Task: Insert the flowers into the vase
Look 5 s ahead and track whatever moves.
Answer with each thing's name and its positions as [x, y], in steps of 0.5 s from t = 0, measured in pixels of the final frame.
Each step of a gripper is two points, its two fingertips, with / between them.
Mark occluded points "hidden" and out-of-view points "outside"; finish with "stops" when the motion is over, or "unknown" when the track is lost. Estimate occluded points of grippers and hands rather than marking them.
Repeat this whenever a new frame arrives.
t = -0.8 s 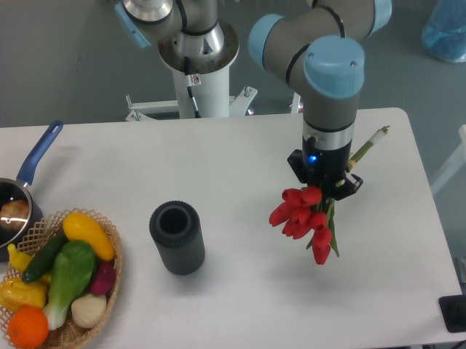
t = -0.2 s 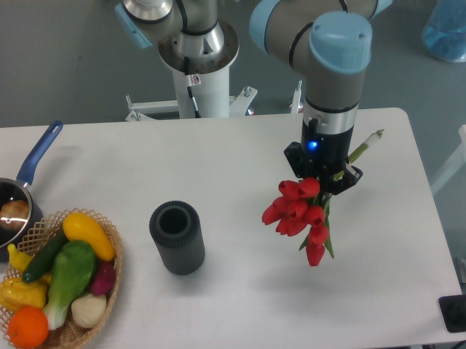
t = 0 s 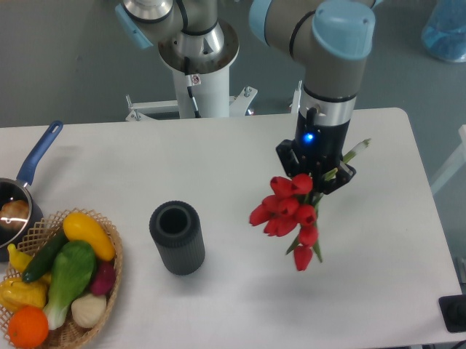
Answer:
bouquet of red tulips: [295, 209] [249, 223] [185, 208] [157, 184] [153, 179] [150, 189] [150, 204] [155, 218] [162, 225] [165, 220] [163, 218]
gripper: [307, 199]/[307, 199] [264, 216]/[264, 216] [184, 210]/[184, 210] [160, 192]/[159, 190] [158, 187]/[157, 186] [152, 195]/[150, 193] [155, 211]/[151, 206] [165, 231]/[158, 222] [180, 242]/[159, 217] [201, 243]/[168, 206] [230, 235]/[194, 206]

